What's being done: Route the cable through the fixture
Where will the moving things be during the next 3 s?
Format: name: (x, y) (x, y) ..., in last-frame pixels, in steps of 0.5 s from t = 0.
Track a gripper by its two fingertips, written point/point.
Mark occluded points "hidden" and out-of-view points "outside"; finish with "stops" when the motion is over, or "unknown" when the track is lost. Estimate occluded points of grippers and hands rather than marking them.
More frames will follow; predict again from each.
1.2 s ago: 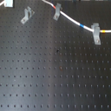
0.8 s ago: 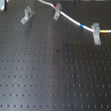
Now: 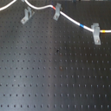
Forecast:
robot gripper: (23, 1)/(24, 1) (24, 6)/(25, 5) (24, 7)/(26, 6) (24, 7)/(26, 6) (24, 7)/(25, 6) (24, 7)/(26, 6) (24, 8)/(27, 6)

